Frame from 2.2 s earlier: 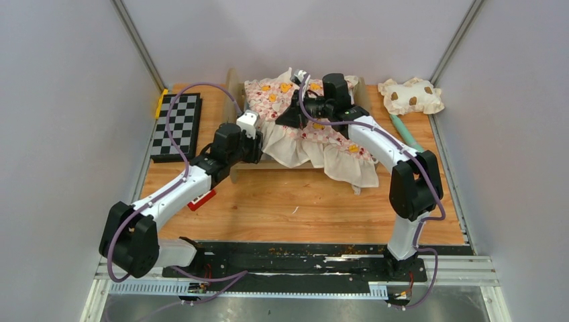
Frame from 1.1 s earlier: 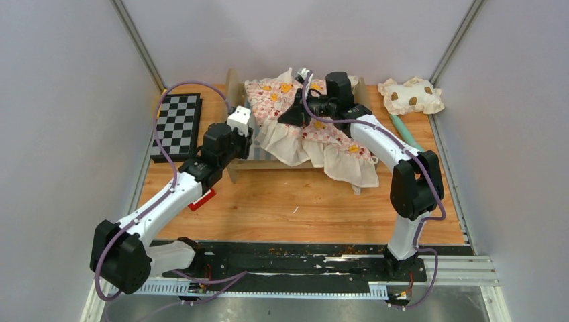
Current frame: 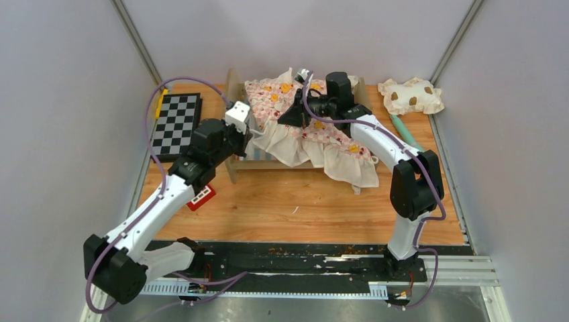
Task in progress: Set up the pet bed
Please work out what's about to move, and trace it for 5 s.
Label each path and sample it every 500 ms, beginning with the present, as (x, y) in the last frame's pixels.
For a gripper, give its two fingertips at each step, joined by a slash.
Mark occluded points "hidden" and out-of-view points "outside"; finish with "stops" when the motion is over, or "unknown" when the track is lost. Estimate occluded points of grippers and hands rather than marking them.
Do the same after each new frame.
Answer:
robot's left gripper: (252, 134)/(252, 134) (265, 162)/(265, 162) (264, 176)/(270, 180) (254, 139)/(264, 145) (253, 128)/(261, 132) (260, 132)/(268, 138) (262, 138)/(269, 145) (265, 131)/(273, 138) (259, 134)/(261, 135) (243, 123)/(247, 125) (246, 128)/(255, 134)

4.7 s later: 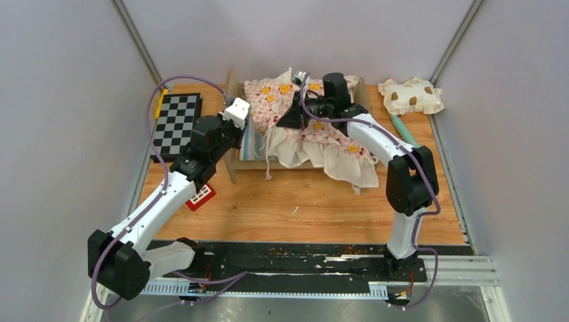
robot's left gripper: (241, 123)/(246, 126) (253, 138)/(262, 144) (263, 137)/(272, 144) (265, 131)/(275, 138) (266, 133)/(266, 133) (253, 131)/(255, 132) (250, 130)/(251, 131) (242, 122)/(243, 123) (238, 131)/(241, 132) (234, 128)/(244, 134) (231, 130)/(242, 135)
robot's right gripper: (279, 123)/(279, 122) (282, 119)/(283, 118) (286, 111)/(287, 110) (285, 111)/(286, 110) (285, 110)/(286, 110) (285, 110)/(286, 110) (285, 111)/(285, 110) (285, 111)/(285, 111) (274, 128)/(274, 128) stops

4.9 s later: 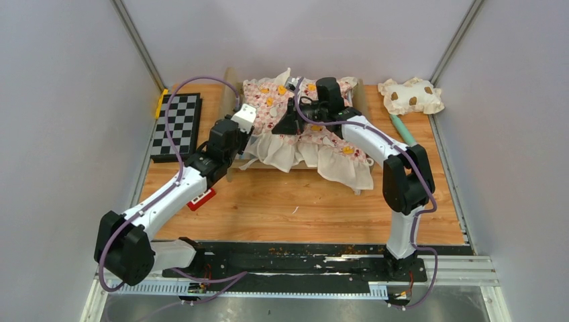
robot's left gripper: (231, 130)/(242, 135) (225, 129)/(237, 132) (218, 140)/(231, 141) (220, 170)/(234, 171) (238, 164)/(251, 170) (248, 159)/(254, 162) (250, 159)/(250, 159) (237, 163)/(237, 163) (208, 175)/(222, 173) (196, 168)/(215, 164) (197, 135)/(224, 132)
robot's right gripper: (274, 130)/(274, 129) (271, 128)/(272, 128) (262, 129)/(262, 129) (260, 128)/(260, 127) (260, 129)/(260, 128) (261, 128)/(261, 127) (261, 127)/(262, 127) (261, 127)/(261, 126) (252, 132)/(253, 131) (245, 136)/(246, 135) (245, 150)/(253, 137)

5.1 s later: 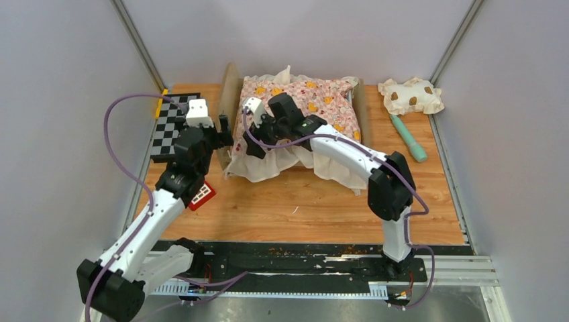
pink patterned ruffled blanket: (298, 127) (298, 128) (298, 128) (300, 128) (312, 126) (314, 125) (312, 127) (318, 135) stops
wooden pet bed frame: (294, 123) (294, 123) (294, 123) (297, 124) (307, 125) (309, 125) (309, 124) (315, 130) stops
robot's left gripper: (200, 125)/(227, 123) (206, 121)/(225, 122) (218, 136)/(226, 136) (223, 138)/(230, 138) (240, 149)/(248, 150) (232, 146)/(248, 149) (239, 145)/(242, 146) (241, 144)/(243, 144) (239, 139)/(241, 140) stops
robot's right gripper: (249, 151)/(259, 135) (273, 157)/(286, 139) (354, 131)/(374, 132) (366, 140)/(373, 141) (378, 127)/(385, 128) (375, 109)/(395, 111) (331, 143)/(348, 137) (295, 204)/(306, 191) (294, 190)/(306, 184) (271, 197)/(285, 185) (248, 202)/(264, 186)

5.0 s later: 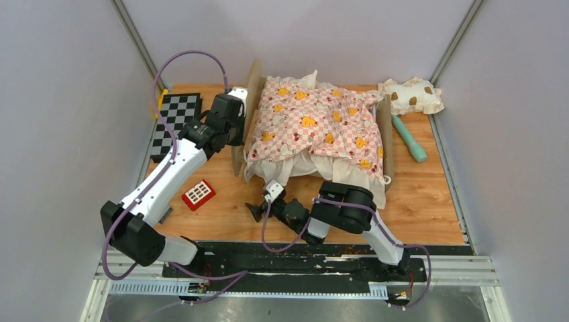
pink patterned ruffled blanket: (318, 136) (318, 136) (318, 136) (318, 136) (317, 138) (316, 141) (316, 142) (316, 142) (316, 142) (312, 135) (309, 129)
robot's left gripper: (238, 135)/(241, 135) (238, 136)/(241, 136) (238, 136)/(241, 137) (238, 136)/(241, 136) (238, 143)/(240, 143) (237, 153)/(239, 153) (236, 153)/(239, 153) (236, 152)/(239, 152) (235, 152)/(238, 152) (235, 152)/(237, 152) (229, 151)/(243, 152)
robot's right gripper: (247, 201)/(264, 184) (243, 182)/(263, 169) (240, 175)/(260, 165) (249, 171)/(249, 171) (261, 186)/(262, 186) (257, 198)/(258, 197) (256, 213)/(257, 212) (269, 222)/(278, 210) (327, 198)/(331, 198) (357, 182)/(363, 184) (334, 159)/(347, 159)

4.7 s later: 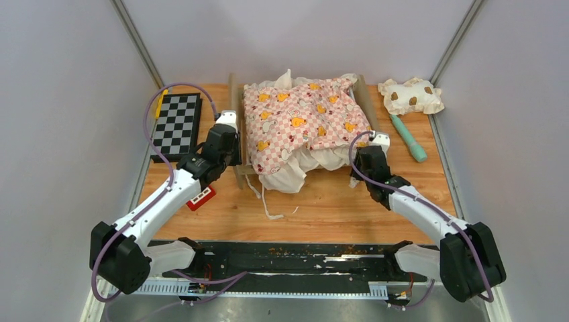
robot's left gripper: (231, 152)/(239, 152) (227, 149)/(245, 150) (223, 142)/(242, 143) (218, 144)/(237, 146) (218, 144)/(237, 145) (217, 144)/(236, 145) (218, 144)/(236, 145) (219, 146)/(237, 148) (220, 147)/(237, 148) (219, 146)/(237, 147) (202, 158)/(221, 158)
robot's right gripper: (354, 166)/(362, 167) (317, 170)/(332, 167) (261, 213)/(273, 201) (241, 199)/(250, 190) (245, 190)/(254, 183) (248, 183)/(252, 179) (252, 193)/(253, 192) (251, 208)/(252, 207) (251, 215)/(253, 213) (259, 217)/(269, 207) (262, 214)/(270, 205)

